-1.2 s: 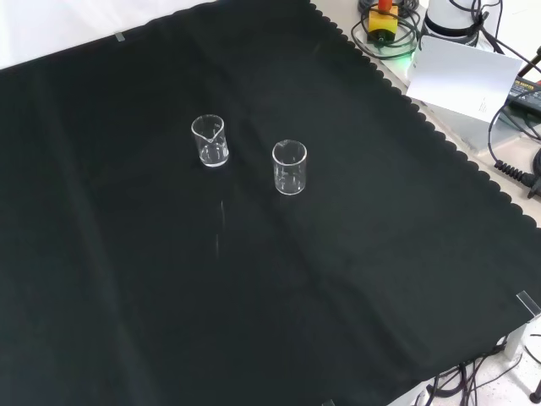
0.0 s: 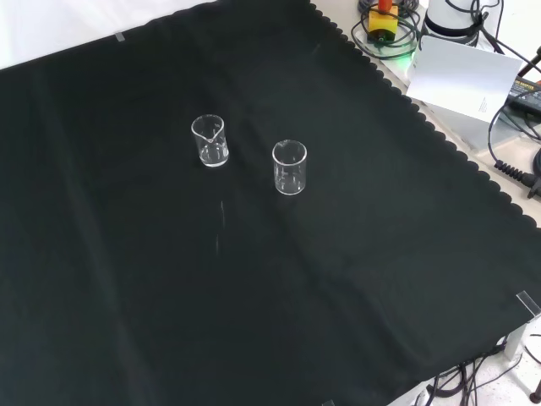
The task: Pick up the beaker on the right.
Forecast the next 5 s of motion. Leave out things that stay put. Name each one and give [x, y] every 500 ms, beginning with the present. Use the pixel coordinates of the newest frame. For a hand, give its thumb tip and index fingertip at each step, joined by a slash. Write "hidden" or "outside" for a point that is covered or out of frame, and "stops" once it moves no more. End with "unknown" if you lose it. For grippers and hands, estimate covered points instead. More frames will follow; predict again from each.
white and black robot hand: outside outside [239, 14]/[185, 1] [232, 48]/[175, 38] [229, 69]/[170, 61] [237, 106]/[179, 103] [240, 114]/[181, 113] [241, 122]/[181, 121] [240, 130]/[180, 129] [238, 135]/[181, 134] [235, 140]/[181, 139]

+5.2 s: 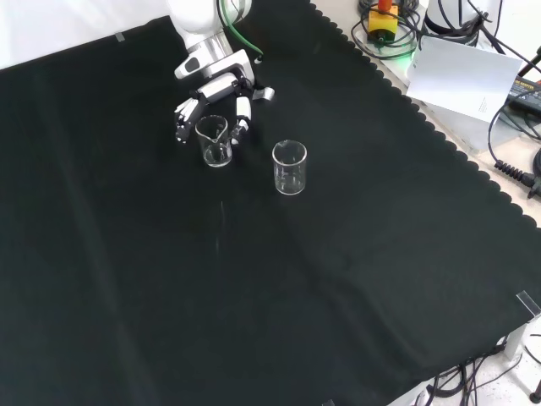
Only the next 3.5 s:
clear glass beaker: [214, 141] [212, 141] [213, 142] [215, 143] [216, 138] [212, 116] [216, 96] [227, 83]
white and black robot hand: [234, 142]/[182, 141] [231, 142]/[181, 144] [232, 145]/[188, 150] [234, 146]/[194, 150] [236, 141]/[199, 143] [235, 121]/[192, 120] [240, 102]/[193, 101] [251, 89]/[203, 89]

